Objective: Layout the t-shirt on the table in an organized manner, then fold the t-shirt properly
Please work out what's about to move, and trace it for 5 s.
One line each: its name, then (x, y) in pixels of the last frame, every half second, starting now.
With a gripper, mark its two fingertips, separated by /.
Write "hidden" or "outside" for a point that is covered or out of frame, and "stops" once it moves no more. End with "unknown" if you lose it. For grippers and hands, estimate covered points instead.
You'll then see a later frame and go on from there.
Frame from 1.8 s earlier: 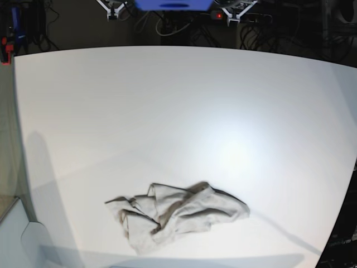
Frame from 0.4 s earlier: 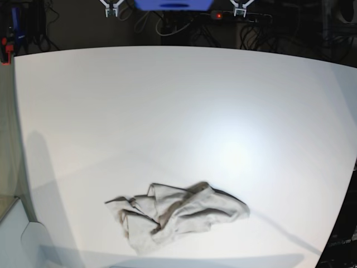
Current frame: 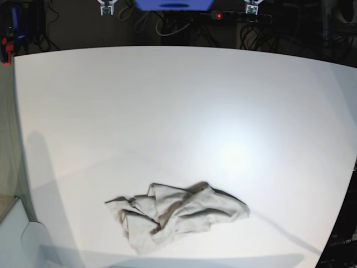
robot's left gripper: outside (245, 7)/(245, 7) (241, 19)/(241, 19) (242, 37)/(242, 37) (242, 76)/(242, 76) (273, 157)/(273, 157) (282, 169)/(282, 169) (276, 157)/(276, 157) stops
robot's right gripper: outside (100, 9)/(99, 9) (88, 28)/(87, 28) (100, 49)/(99, 50) (105, 90)/(104, 91) (113, 141)/(112, 141) (150, 182)/(150, 182) (157, 197)/(156, 197) (162, 191)/(151, 194) (165, 188)/(153, 192) (169, 186)/(159, 189)

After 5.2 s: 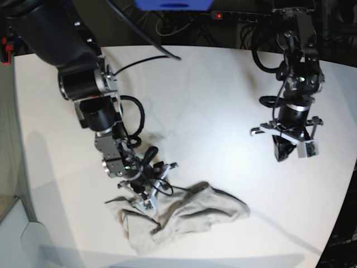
robot's left gripper: (277, 159)/(277, 159) (286, 159)/(286, 159) (285, 158)/(285, 158) (285, 158)/(285, 158) (285, 158)/(285, 158) (285, 158)/(285, 158) (285, 158)/(285, 158) (285, 158)/(285, 158) (284, 155)/(284, 155) (284, 155)/(284, 155) (276, 172)/(267, 174)
robot's right gripper: (169, 186)/(159, 189) (168, 188)/(166, 188) (163, 178)/(162, 179) (165, 180)/(163, 180) (170, 182)/(153, 188) (171, 181)/(154, 187) (160, 188)/(154, 190) (164, 189)/(162, 190) (165, 184)/(164, 185) (166, 179)/(164, 179) (163, 177)/(158, 178)

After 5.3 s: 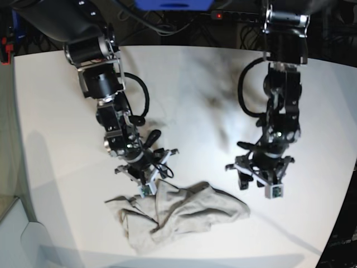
beige t-shirt: (173, 214) (173, 214) (173, 214) (173, 214) (173, 214) (174, 213) (174, 212) (177, 207) (181, 191) (177, 174) (179, 166)
robot's left gripper: (256, 185)/(241, 187) (232, 192)/(218, 191) (226, 192)/(212, 191) (208, 193)/(194, 188) (219, 192)/(205, 187) (215, 194)/(201, 189) (217, 190)/(215, 190) (209, 174)/(207, 173) (204, 158)/(202, 157) (198, 140)/(196, 139) (220, 130)/(218, 129)
robot's right gripper: (167, 176)/(156, 179) (166, 175)/(155, 178) (158, 173)/(147, 176) (150, 174)/(139, 177) (150, 174)/(140, 177) (150, 174)/(140, 177) (150, 172)/(140, 175) (144, 172)/(134, 175) (139, 173)/(128, 175) (133, 168)/(122, 172) (125, 164)/(110, 168)

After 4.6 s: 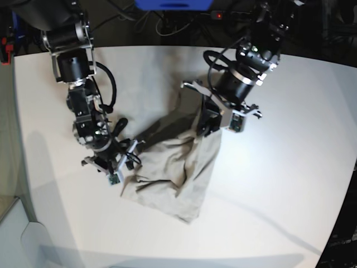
beige t-shirt: (176, 171) (180, 165) (186, 153) (189, 149) (189, 149) (189, 149) (189, 148) (189, 148) (189, 148) (181, 149) (153, 157)
robot's left gripper: (200, 134)/(199, 134) (224, 131)/(221, 131) (254, 128)/(228, 127) (245, 157)/(223, 159) (301, 113)/(281, 118) (308, 107)/(288, 113) (308, 108)/(288, 114) (308, 109)/(288, 115) (308, 109)/(288, 115) (308, 113)/(287, 119) (297, 123)/(277, 129)
robot's right gripper: (133, 168)/(122, 171) (120, 167)/(105, 170) (121, 162)/(106, 166) (121, 166)/(105, 170) (158, 173)/(136, 184) (158, 184)/(138, 194) (160, 180)/(141, 189) (157, 181)/(146, 187) (149, 181)/(147, 182) (133, 215)/(131, 216) (60, 218)/(58, 218)

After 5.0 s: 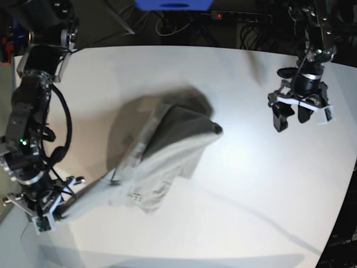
beige t-shirt: (153, 157) (127, 150) (116, 145) (116, 143) (116, 143) (116, 143) (116, 143) (131, 142) (198, 145) (206, 141) (212, 137)
robot's left gripper: (297, 123)/(277, 129) (273, 132)/(252, 135) (264, 142)/(241, 145) (215, 163)/(193, 164) (194, 163)/(174, 167) (179, 164)/(159, 164) (174, 161)/(173, 161) (202, 175)/(201, 175) (281, 177)/(280, 177) (297, 149)/(296, 149) (295, 131)/(294, 132)
robot's right gripper: (60, 218)/(58, 218) (16, 176)/(14, 176) (17, 163)/(5, 162) (23, 143)/(5, 142) (30, 134)/(12, 132) (30, 134)/(12, 132) (30, 135)/(12, 134) (31, 135)/(13, 133) (50, 136)/(31, 135) (95, 145)/(75, 150) (141, 168)/(121, 178)

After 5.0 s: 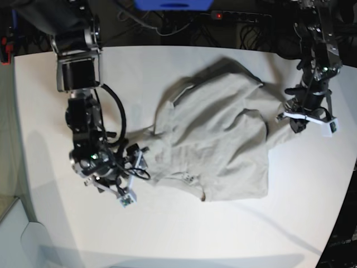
beige t-shirt: (212, 137) (212, 137) (212, 137) (181, 142) (150, 146) (139, 152) (135, 154) (134, 154) (131, 154) (118, 160) (127, 163)
robot's left gripper: (295, 131)/(294, 132) (295, 129)/(294, 129) (295, 129)/(294, 129) (292, 115)/(292, 115) (291, 113)/(291, 113) (287, 121)/(287, 121) (262, 138)/(247, 144) (232, 149)/(216, 154) (212, 151)/(205, 153) (179, 201)/(178, 202) (185, 224)/(183, 224)
robot's right gripper: (141, 168)/(121, 178) (162, 177)/(143, 185) (167, 173)/(149, 179) (141, 181)/(139, 181) (77, 180)/(76, 179) (66, 186)/(64, 185) (69, 186)/(58, 179) (70, 173)/(58, 166) (74, 161)/(59, 158) (91, 140)/(75, 140) (89, 133)/(73, 133)

